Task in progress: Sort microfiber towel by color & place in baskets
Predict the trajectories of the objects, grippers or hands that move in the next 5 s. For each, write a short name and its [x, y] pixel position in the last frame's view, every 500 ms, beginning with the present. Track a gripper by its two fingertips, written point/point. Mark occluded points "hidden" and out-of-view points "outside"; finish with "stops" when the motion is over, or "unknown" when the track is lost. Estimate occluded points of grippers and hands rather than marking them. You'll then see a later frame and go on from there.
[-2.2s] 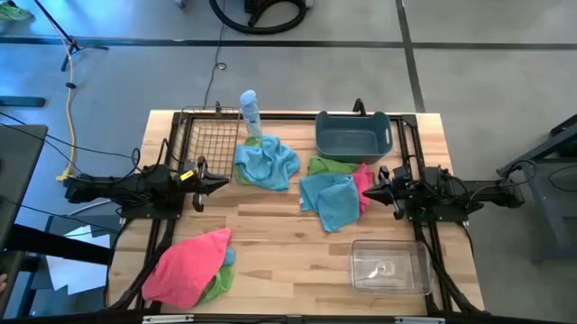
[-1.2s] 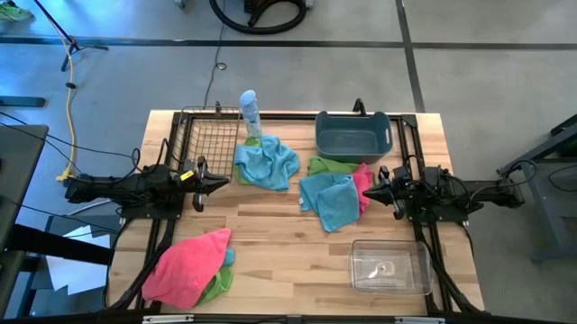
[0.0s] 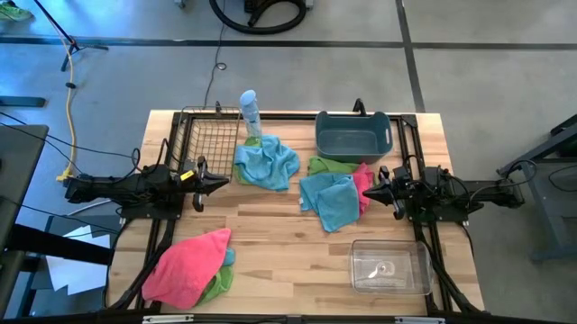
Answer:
robot's right gripper: [363, 194]/[363, 194] [363, 194]/[363, 194] [363, 194]/[363, 194] [363, 194]/[363, 194] [363, 194]/[363, 194] [365, 171]/[365, 171] [397, 142]/[397, 142] [424, 109]/[424, 106] [370, 105]/[379, 94] [361, 150]/[371, 141] [363, 180]/[372, 172]

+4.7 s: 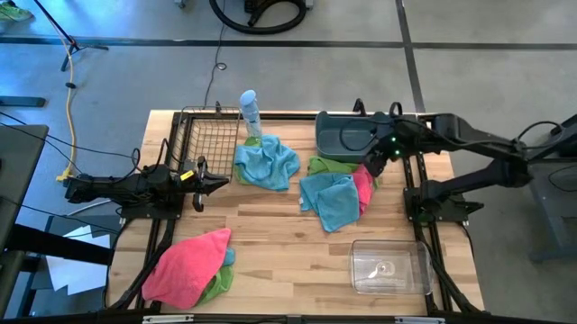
blue microfiber towel: [330, 200] [330, 200] [330, 200] [330, 199] [333, 197] [333, 187] [322, 168] [313, 167] [314, 167] [314, 167] [302, 184]
robot's left gripper: [229, 182]/[229, 182] [229, 182]/[229, 182] [229, 182]/[229, 182] [229, 182]/[229, 182] [229, 182]/[229, 182] [229, 182]/[229, 182] [229, 182]/[229, 182] [220, 171]/[220, 171] [208, 147]/[207, 149] [247, 133]/[250, 148] [282, 150]/[283, 168]
robot's right gripper: [364, 160]/[373, 151] [355, 184]/[364, 176] [348, 183]/[357, 177] [344, 184]/[354, 177] [349, 181]/[350, 181] [346, 170]/[346, 170] [332, 154]/[332, 154] [330, 152]/[330, 152] [330, 152]/[330, 152] [330, 153]/[330, 153] [316, 169]/[316, 169]

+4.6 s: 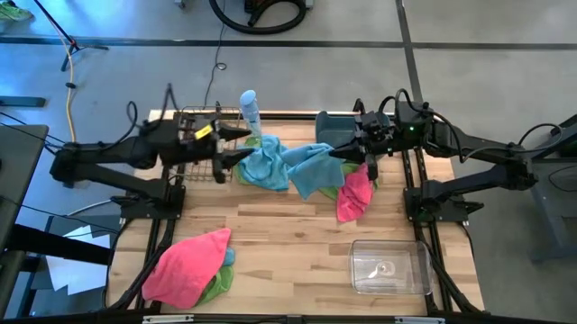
blue microfiber towel: [314, 167] [300, 189] [295, 196] [298, 194] [300, 192] [294, 187] [270, 179] [210, 126] [193, 126] [194, 134] [203, 145]
robot's left gripper: [255, 134]/[258, 151] [285, 153]/[285, 171] [295, 171]/[293, 187] [294, 178]/[292, 195] [298, 188]/[298, 192] [294, 182]/[294, 182] [268, 171]/[268, 171] [204, 119]/[204, 119] [195, 116]/[195, 116] [204, 127]/[204, 127] [215, 144]/[215, 144]
robot's right gripper: [330, 153]/[330, 153] [312, 173]/[312, 173] [303, 179]/[303, 179] [301, 176]/[301, 176] [301, 176]/[301, 176] [303, 173]/[302, 165] [331, 157]/[331, 139] [331, 148]/[334, 131] [331, 133]/[337, 118] stops

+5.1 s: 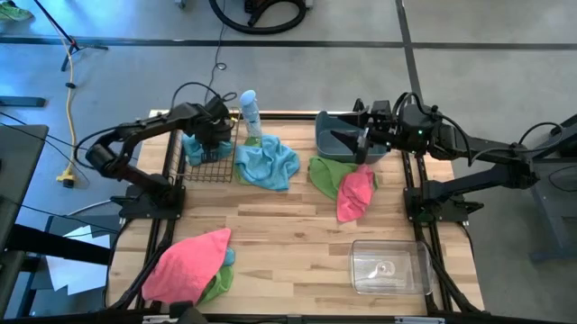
blue microfiber towel: [267, 163] [267, 163] [267, 163] [267, 163] [267, 163] [267, 163] [267, 163] [267, 165] [270, 158] [274, 146] [268, 134]
robot's left gripper: [215, 147]/[215, 147] [214, 148]/[215, 154] [211, 134]/[215, 146] [225, 127]/[232, 137] [249, 128]/[257, 139] [266, 155]/[273, 167] [265, 163]/[271, 175] [270, 173]/[271, 174] [274, 153]/[274, 153] [269, 128]/[269, 128] [257, 114]/[257, 114]
robot's right gripper: [331, 131]/[337, 117] [332, 127]/[339, 115] [332, 127]/[339, 114] [332, 127]/[339, 113] [332, 128]/[339, 112] [340, 124]/[347, 108] stops

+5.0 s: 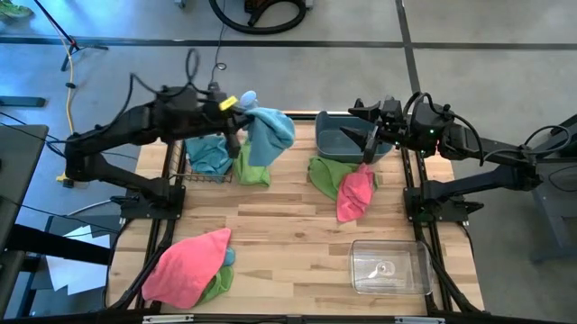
blue microfiber towel: [268, 134] [272, 147] [278, 159] [288, 169] [288, 171] [288, 172] [288, 172] [296, 171] [330, 155] [340, 151] [313, 162]
robot's left gripper: [257, 114]/[257, 114] [261, 131]/[261, 131] [275, 144]/[275, 144] [288, 155]/[288, 155] [290, 154]/[290, 154] [293, 153]/[293, 153] [293, 153]/[293, 153] [287, 151]/[287, 159] [258, 147]/[260, 158] [258, 144]/[260, 154] [282, 147]/[284, 160]
robot's right gripper: [340, 127]/[348, 112] [340, 129]/[345, 114] [313, 156]/[312, 137] [298, 165]/[298, 147] [294, 169]/[294, 150] [291, 171]/[291, 153] [291, 165]/[291, 164] [298, 165]/[298, 164] [340, 146]/[340, 146] [350, 145]/[350, 144] [315, 153]/[315, 153]

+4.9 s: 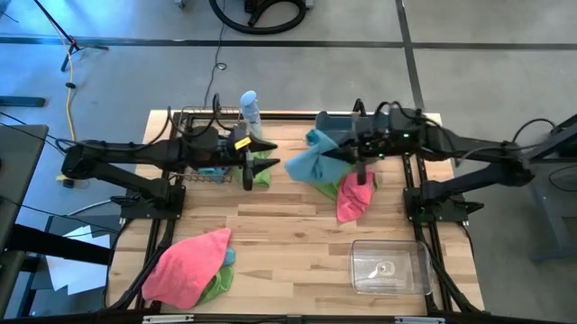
blue microfiber towel: [318, 160] [294, 167] [293, 166] [291, 164] [279, 155] [251, 136] [221, 120] [209, 120] [206, 142] [207, 145] [207, 149]
robot's left gripper: [279, 148]/[281, 160] [285, 145]/[285, 162] [291, 155]/[290, 173] [290, 158]/[290, 159] [285, 155]/[285, 155] [256, 132]/[256, 132] [217, 111]/[217, 111] [211, 112]/[211, 112] [216, 132]/[216, 132] [218, 146]/[218, 147] [216, 145]/[218, 150]
robot's right gripper: [321, 152]/[321, 152] [298, 160]/[298, 160] [293, 160]/[293, 160] [294, 162]/[293, 160] [307, 154]/[307, 140] [336, 152]/[338, 138] [340, 151]/[343, 137] [341, 143]/[346, 129] stops

